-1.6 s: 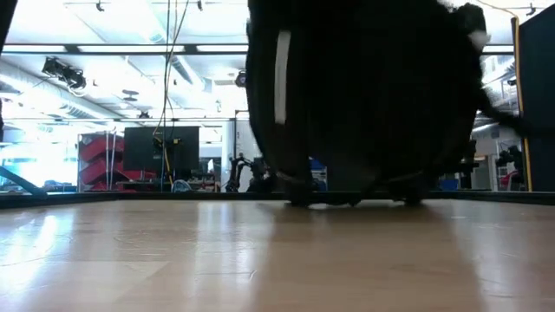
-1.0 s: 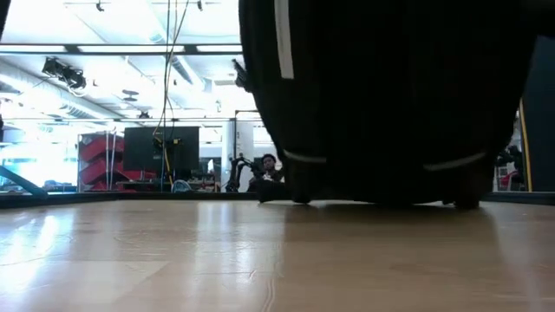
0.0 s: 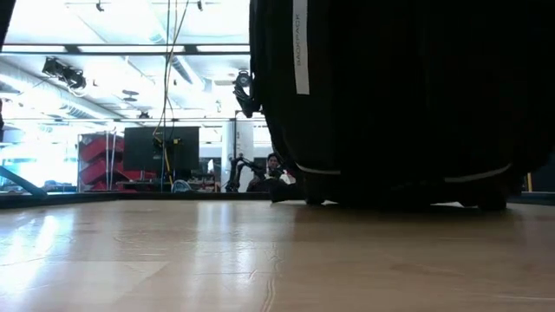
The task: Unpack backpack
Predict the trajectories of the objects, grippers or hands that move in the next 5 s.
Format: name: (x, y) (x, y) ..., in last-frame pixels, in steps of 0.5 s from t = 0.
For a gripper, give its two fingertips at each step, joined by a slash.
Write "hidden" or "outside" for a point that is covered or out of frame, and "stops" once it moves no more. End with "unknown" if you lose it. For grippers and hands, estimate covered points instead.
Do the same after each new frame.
black backpack: (408, 76) (396, 77) (384, 78) (376, 84) (374, 89) (377, 91) (361, 92) (345, 100) (357, 111) (377, 117) (380, 114)
white mesh pouch with yellow trim: hidden hidden hidden hidden hidden hidden hidden hidden (390, 66) (336, 47) (317, 65)
robot's left gripper: outside outside outside outside outside outside outside outside outside (319, 37)/(324, 34) (330, 70)/(332, 70)
robot's right gripper: outside (411, 87)/(411, 88) (405, 145)/(405, 145) (395, 51)/(394, 52) (368, 88)/(358, 93) (362, 156)/(354, 154) (343, 77)/(343, 77) (350, 3)/(350, 3) (351, 15)/(351, 15) (349, 14)/(349, 14) outside

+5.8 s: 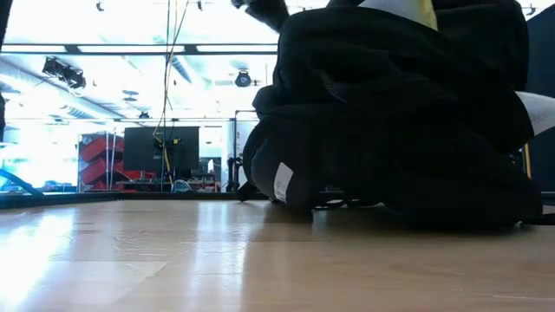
black backpack: (390, 114) (390, 113) (404, 116) (414, 118) (412, 119) (412, 119) (412, 119) (406, 121) (394, 122) (388, 128) (388, 131)
white mesh pouch with yellow trim: (442, 74) (442, 69) (387, 68) (341, 69) (335, 75) (332, 77) (334, 82) (364, 88) (410, 94) (438, 101) (435, 102)
robot's left gripper: (290, 37)/(291, 37) (287, 76)/(288, 76) (315, 56)/(315, 55) (323, 25)/(322, 23) (301, 38)/(301, 37) (280, 79)/(281, 79) (267, 98)/(268, 97) (308, 78)/(309, 77) (304, 109)/(305, 109) (295, 63)/(297, 63) (299, 8)/(298, 1)
robot's right gripper: (353, 6)/(353, 6) (350, 4)/(350, 4) (339, 7)/(339, 7) (321, 33)/(321, 33) (323, 27)/(323, 27) (323, 28)/(323, 28) (323, 29)/(323, 29) (316, 26)/(316, 26) (327, 21)/(327, 21) (361, 49)/(361, 49) (349, 59)/(349, 59)

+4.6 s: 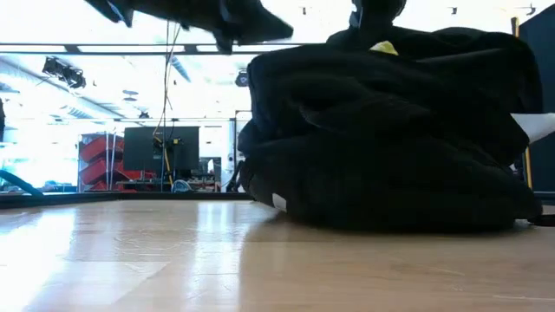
black backpack: (388, 130) (387, 131) (386, 132) (387, 132) (388, 133) (389, 134) (387, 134) (366, 132) (365, 133) (355, 135) (342, 137)
white mesh pouch with yellow trim: (438, 102) (435, 102) (428, 102) (425, 104) (425, 106) (429, 107) (431, 109) (412, 113) (412, 114) (403, 116) (390, 117)
robot's left gripper: (293, 40)/(295, 39) (310, 9)/(309, 1) (372, 83)/(374, 78) (357, 123)/(357, 123) (354, 128)/(354, 128) (356, 126)/(356, 126) (388, 72)/(388, 72) (399, 50)/(399, 50) (398, 52)/(398, 52) (397, 53)/(397, 53) (384, 69)/(384, 69)
robot's right gripper: (361, 55)/(361, 55) (348, 60)/(348, 60) (345, 58)/(345, 58) (382, 53)/(370, 60) outside/(421, 14) (540, 60)/(535, 61) (463, 146)/(462, 146) (403, 133)/(403, 133) (488, 92)/(488, 92) (508, 179)/(507, 178) (448, 175)/(442, 166)

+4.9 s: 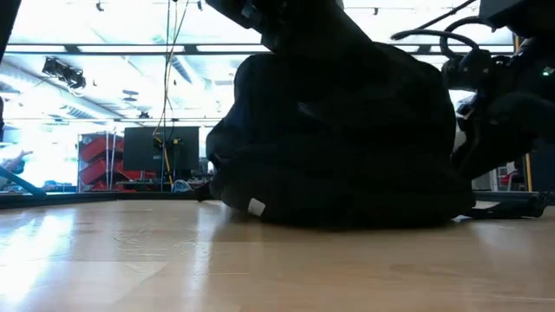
black backpack: (343, 137) (334, 139) (321, 131) (304, 128) (285, 122) (271, 129) (267, 132) (262, 134) (249, 138) (235, 141) (228, 143)
white mesh pouch with yellow trim: (390, 117) hidden hidden (334, 91) (323, 86) (307, 95) (300, 100) (292, 105) (279, 112) (266, 120) (259, 123)
robot's left gripper: (385, 68)/(385, 68) (381, 72)/(381, 72) (362, 72)/(362, 72) (344, 82)/(344, 82) (308, 68)/(308, 68) (273, 7)/(271, 2) outside (403, 71)/(417, 51) (340, 132)/(353, 131) (303, 153)/(309, 153) (272, 144)/(277, 145)
robot's right gripper: (459, 182)/(451, 174) (426, 158)/(420, 150) (402, 118)/(396, 116) (412, 129)/(405, 126) (407, 89)/(396, 93) (402, 90)/(392, 94) (394, 96)/(387, 99) (380, 96)/(374, 99) (383, 100)/(375, 101) (386, 123)/(378, 122) (351, 150)/(345, 143)

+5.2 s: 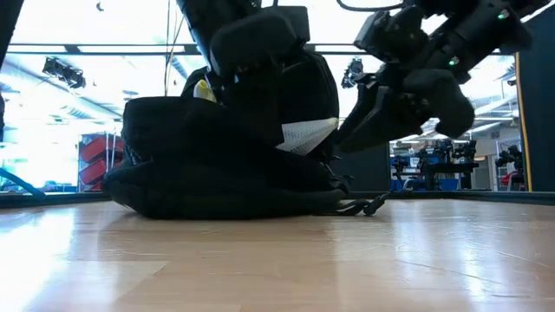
black backpack: (227, 143) (225, 143) (225, 144) (218, 142) (176, 138) (152, 136) (149, 135) (149, 135) (148, 135) (137, 131) (124, 129)
white mesh pouch with yellow trim: (258, 123) (247, 120) (247, 121) (247, 114) (221, 106) (204, 105) (202, 106) (202, 106) (201, 105) (196, 94) (193, 90)
robot's left gripper: (272, 146)/(276, 146) (272, 151)/(277, 150) (274, 177)/(276, 179) (318, 158)/(318, 158) (335, 121)/(335, 121) (253, 89)/(253, 89) (166, 84)/(158, 81) (139, 71)/(126, 54) (166, 119)/(148, 103) (168, 164)/(159, 162) (154, 118)/(154, 118)
robot's right gripper: (342, 148)/(336, 142) (315, 123)/(311, 118) (316, 130)/(311, 125) (329, 139)/(320, 133) (317, 163)/(304, 154) (281, 138)/(276, 134) (280, 137)/(275, 133) (279, 136)/(274, 132) (278, 135)/(273, 131) (276, 129)/(271, 126) (265, 84)/(257, 85)

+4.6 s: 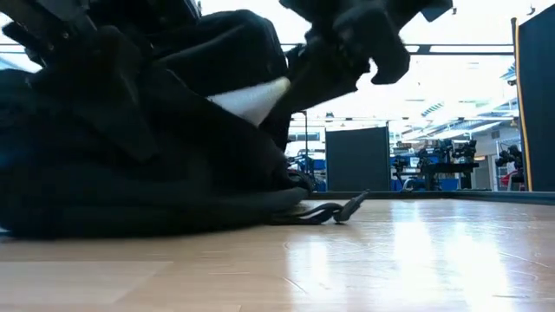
black backpack: (134, 130) (122, 129) (113, 125) (115, 116) (111, 114) (93, 124) (99, 126) (121, 127) (133, 117) (137, 122) (140, 131)
white mesh pouch with yellow trim: (195, 91) (192, 89) (179, 77) (169, 49) (167, 52) (165, 102) (176, 100) (199, 91) (211, 80) (218, 87) (225, 98)
robot's left gripper: (160, 160)/(158, 159) (154, 117)/(154, 117) (151, 115)/(151, 115) (150, 112)/(150, 112) (150, 74)/(150, 74) (149, 78)/(149, 78) (149, 76)/(149, 76) (137, 91)/(137, 91) (185, 56)/(180, 51) (216, 33)/(201, 10) (258, 76)/(254, 69)
robot's right gripper: (273, 119)/(267, 116) (269, 104)/(260, 103) (242, 106)/(237, 103) (224, 66)/(219, 67) (228, 105)/(224, 104) (222, 195)/(219, 186) (261, 211)/(261, 210) (322, 164)/(322, 164) (335, 96)/(335, 96) (349, 138)/(346, 138) (349, 165)/(341, 176)

